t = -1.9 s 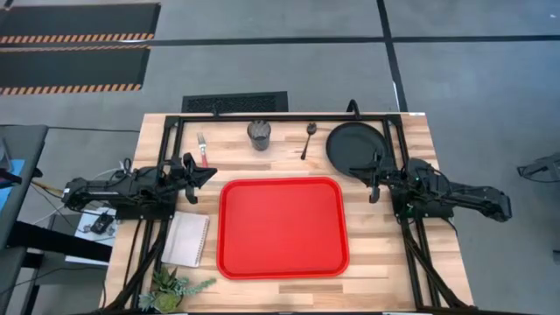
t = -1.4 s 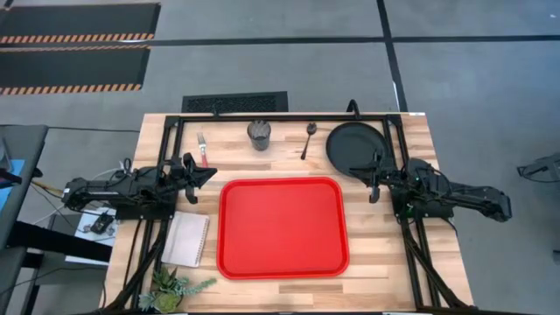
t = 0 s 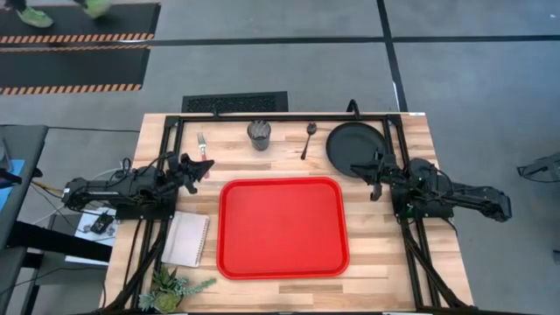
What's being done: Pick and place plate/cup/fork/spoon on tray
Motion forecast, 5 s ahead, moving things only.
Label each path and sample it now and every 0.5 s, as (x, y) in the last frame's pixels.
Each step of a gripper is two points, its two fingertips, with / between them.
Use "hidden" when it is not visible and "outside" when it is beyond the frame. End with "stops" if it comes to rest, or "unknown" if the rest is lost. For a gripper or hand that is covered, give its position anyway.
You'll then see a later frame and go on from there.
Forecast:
robot's left gripper: (214, 162)/(214, 162) (202, 147)/(203, 151) (219, 140)/(221, 149) (263, 143)/(268, 151) (286, 149)/(291, 154) (313, 154)/(319, 156) (316, 143)/(326, 146) (316, 140)/(326, 141) (313, 128)/(321, 135) (240, 109)/(251, 117) (219, 111)/(225, 106)
robot's right gripper: (351, 168)/(351, 165) (364, 154)/(364, 151) (362, 143)/(363, 140) (359, 157)/(362, 154) (368, 156)/(372, 155) (372, 150)/(376, 149) (372, 148)/(376, 147) (371, 147)/(375, 146) (364, 150)/(367, 149) (354, 167)/(359, 163) (363, 157)/(373, 156)

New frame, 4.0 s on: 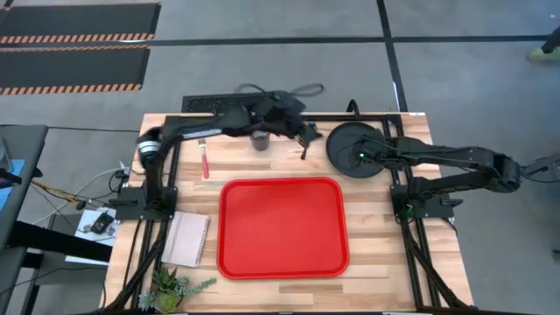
black plate: (357, 150) (357, 150) (357, 150) (357, 150) (363, 152) (362, 154) (354, 146) (344, 145) (333, 149) (329, 146) (327, 141)
robot's left gripper: (313, 128)/(321, 135) (240, 109)/(251, 117) (219, 111)/(225, 106) (228, 100)/(231, 92) (227, 96)/(230, 87) stops
robot's right gripper: (364, 150)/(367, 149) (354, 167)/(359, 163) (363, 157)/(373, 156) (377, 162)/(389, 166) (378, 174)/(388, 177) (377, 176)/(381, 178) (367, 167)/(367, 167) (359, 167)/(360, 167) (356, 163)/(360, 165) (352, 158)/(357, 160) (351, 155)/(352, 156)

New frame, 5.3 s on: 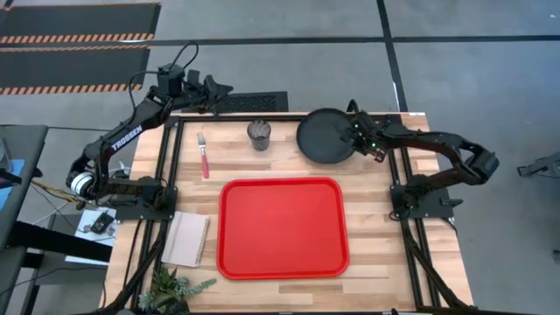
black plate: (326, 136) (325, 105) (316, 109) (308, 113) (302, 117) (299, 119) (297, 122) (297, 121) (297, 119) (297, 116) (303, 132)
robot's left gripper: (228, 95)/(232, 89) (235, 97)/(239, 92) (258, 108)/(261, 104) (269, 114)/(274, 111) (268, 115)/(274, 111) (272, 118)/(275, 115) (270, 124)/(271, 123) (269, 123)/(270, 122) (269, 119)/(269, 118) (268, 118)/(268, 118) (274, 133)/(275, 133)
robot's right gripper: (353, 147)/(353, 147) (348, 121)/(348, 121) (338, 122)/(338, 122) (330, 126)/(330, 126) (328, 127)/(329, 127) (327, 129)/(327, 129) (325, 133)/(325, 133) (323, 130)/(327, 132) (323, 127)/(327, 130) (328, 127)/(333, 130) (354, 114)/(360, 118)

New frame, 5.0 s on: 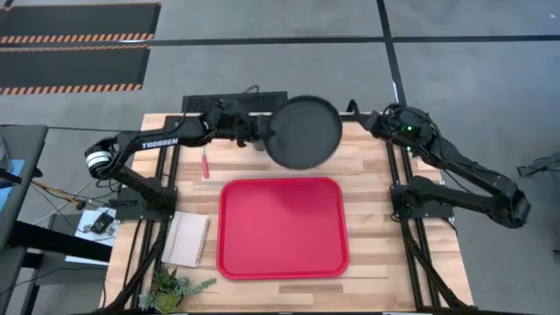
black plate: (303, 132) (296, 163) (290, 193) (287, 216) (284, 223) stops
robot's left gripper: (274, 133)/(275, 133) (271, 182)/(271, 182) (264, 197)/(264, 197) (260, 205)/(260, 205) (257, 212)/(258, 212) (258, 214)/(259, 214) (253, 214)/(258, 214) (252, 214)/(259, 213) (246, 205)/(258, 205) (243, 171)/(253, 169) (236, 138)/(245, 134)

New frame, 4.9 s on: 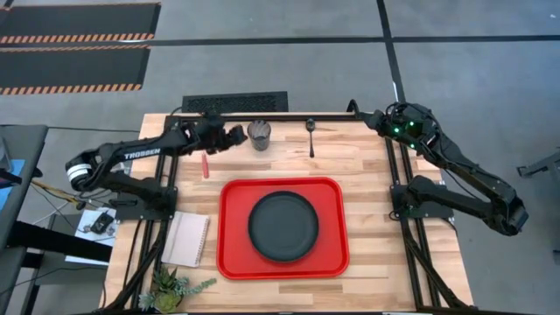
gray translucent cup: (259, 135) (259, 135) (259, 135) (259, 135) (259, 135) (259, 135) (259, 135) (259, 136) (258, 136) (260, 137) (246, 146)
robot's left gripper: (238, 141)/(247, 138) (243, 128)/(250, 122) (235, 49)/(232, 48) (234, 62)/(246, 60) (241, 112)/(252, 112) (239, 129)/(250, 128) (244, 133)/(255, 132) (248, 131)/(250, 131) (249, 137)/(255, 136) (252, 137)/(253, 136) (240, 141)/(240, 141)

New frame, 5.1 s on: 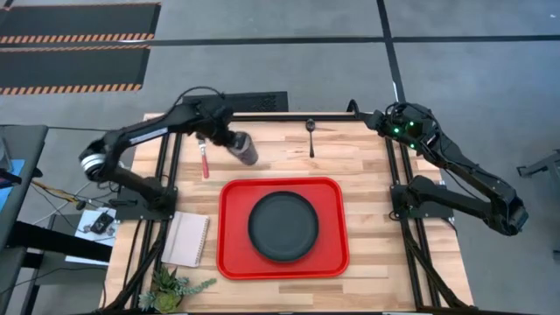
gray translucent cup: (242, 148) (234, 177) (234, 183) (235, 189) stops
robot's left gripper: (235, 144)/(235, 144) (228, 170)/(228, 170) (228, 182)/(228, 182) (232, 184)/(232, 184) (231, 185)/(231, 185) (230, 185)/(231, 186) (229, 183)/(233, 187) (238, 176)/(245, 183) (235, 156)/(243, 162) (204, 146)/(215, 150) (198, 154)/(209, 156)
robot's right gripper: (359, 114)/(366, 118) (359, 114)/(366, 118) (359, 114)/(366, 118) (358, 115)/(365, 118) (358, 115)/(365, 118) (358, 115)/(365, 118) (358, 115)/(365, 118) (358, 115)/(365, 118) (343, 126)/(351, 128) (335, 126)/(343, 128) (335, 125)/(343, 127)

